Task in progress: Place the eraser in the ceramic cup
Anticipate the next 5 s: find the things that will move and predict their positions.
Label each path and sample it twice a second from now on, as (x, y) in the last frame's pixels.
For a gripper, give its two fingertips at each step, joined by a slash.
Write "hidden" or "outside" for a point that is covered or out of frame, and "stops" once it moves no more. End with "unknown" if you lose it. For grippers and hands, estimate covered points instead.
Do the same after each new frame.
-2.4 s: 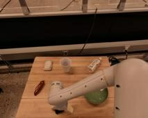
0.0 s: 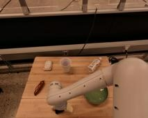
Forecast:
black eraser: (59, 111) (59, 111) (59, 111) (59, 111) (60, 111) (59, 110) (58, 103) (60, 95) (63, 88) (66, 84) (68, 81)
robot's right gripper: (71, 112)/(54, 111) (71, 112)/(54, 111) (71, 112)/(54, 111) (69, 111)/(55, 110) (63, 110)/(58, 110) (61, 110)/(59, 109) (58, 103)/(56, 103) (58, 96)/(56, 96) (65, 88)/(63, 88) (68, 84)/(66, 84) (70, 81)/(68, 80)

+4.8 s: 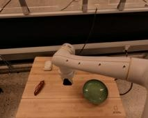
black eraser: (67, 82) (69, 79) (72, 75) (73, 70) (72, 65) (69, 62) (67, 60) (67, 60) stops
robot's right gripper: (69, 82)/(67, 82) (70, 80)/(68, 80) (75, 76)/(73, 76) (74, 70)/(72, 70) (73, 66)/(71, 65) (71, 64)/(69, 63) (69, 62)/(67, 62) (68, 62)/(67, 61) stops

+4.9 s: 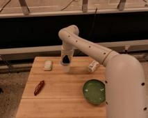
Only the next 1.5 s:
robot's right gripper: (68, 61)/(66, 61) (68, 62)/(66, 61) (69, 62)/(65, 61) (73, 63)/(61, 60)

